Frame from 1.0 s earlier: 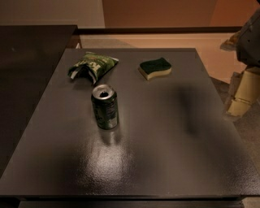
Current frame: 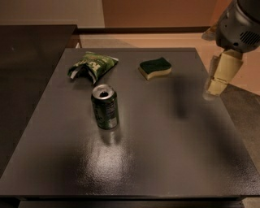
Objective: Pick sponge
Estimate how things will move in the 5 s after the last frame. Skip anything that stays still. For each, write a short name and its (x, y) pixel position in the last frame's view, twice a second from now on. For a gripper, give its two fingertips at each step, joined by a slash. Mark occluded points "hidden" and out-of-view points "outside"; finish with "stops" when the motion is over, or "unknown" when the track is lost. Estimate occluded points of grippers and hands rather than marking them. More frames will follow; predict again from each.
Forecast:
green and yellow sponge: (155, 68) (155, 68) (155, 68) (155, 68) (155, 68) (155, 68) (155, 68) (154, 69) (152, 72) (152, 69) (153, 60)
robot gripper: (209, 98)/(203, 37) (194, 87)/(192, 34) (182, 78)/(183, 32) (176, 75)/(179, 34) (172, 76)/(175, 39) (169, 80)/(171, 46) (164, 83)/(166, 52) (160, 83)/(162, 55) (158, 79)/(159, 62) (159, 75)/(160, 59) (160, 66)/(161, 50)

